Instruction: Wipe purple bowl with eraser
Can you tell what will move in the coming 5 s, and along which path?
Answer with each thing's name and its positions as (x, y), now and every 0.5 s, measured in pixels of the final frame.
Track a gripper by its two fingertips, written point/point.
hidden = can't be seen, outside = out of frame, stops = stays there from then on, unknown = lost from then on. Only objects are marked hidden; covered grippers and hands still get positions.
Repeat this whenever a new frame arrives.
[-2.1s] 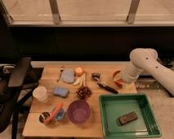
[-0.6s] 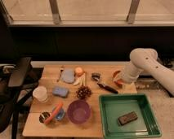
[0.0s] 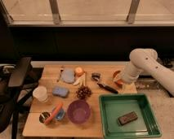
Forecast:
dark rectangular eraser: (128, 118) (128, 118) (128, 118) (128, 118) (128, 118) (128, 118) (128, 118) (128, 118) (127, 114) (122, 105) (117, 97)
robot's right gripper: (122, 95)/(114, 82) (126, 101)/(116, 88) (128, 109)/(119, 96) (133, 114)/(124, 100) (133, 115)/(124, 100) (133, 119)/(124, 105) (133, 123)/(125, 108) (132, 121)/(128, 112) (133, 113)/(132, 112) (135, 99)/(135, 98) (122, 96)/(121, 95)

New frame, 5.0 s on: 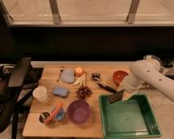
dark rectangular eraser: (117, 97) (113, 97) (110, 97) (96, 97) (87, 104) (82, 108) (78, 110) (79, 113) (80, 112) (76, 109) (75, 111)
robot's right gripper: (122, 96)/(121, 95) (118, 96)/(117, 95) (116, 96)/(115, 95) (101, 95)/(100, 94) (90, 101)/(89, 100) (89, 103)/(88, 102) (83, 106)/(82, 105) (82, 109)/(81, 108) (85, 108)/(85, 107) (80, 105)/(79, 104) (78, 109)/(78, 108)

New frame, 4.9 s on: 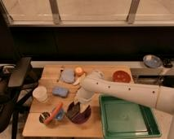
dark rectangular eraser: (74, 111) (80, 113) (77, 112) (75, 112) (80, 112) (80, 106) (79, 109) (81, 112) (82, 108) (78, 108) (79, 112)
robot's right gripper: (78, 108)/(77, 107) (84, 109)/(83, 108) (82, 103)/(81, 102) (77, 107)/(77, 106) (85, 109)/(85, 108) (86, 102)/(86, 101) (82, 105)/(81, 104) (85, 108)/(85, 107) (87, 103)/(86, 102) (81, 103)/(80, 102) (84, 108)/(83, 107)

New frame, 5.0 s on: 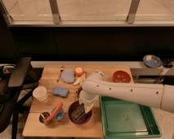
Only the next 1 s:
robot's right gripper: (84, 108)/(83, 107) (85, 102)/(84, 101) (80, 104)/(79, 103)

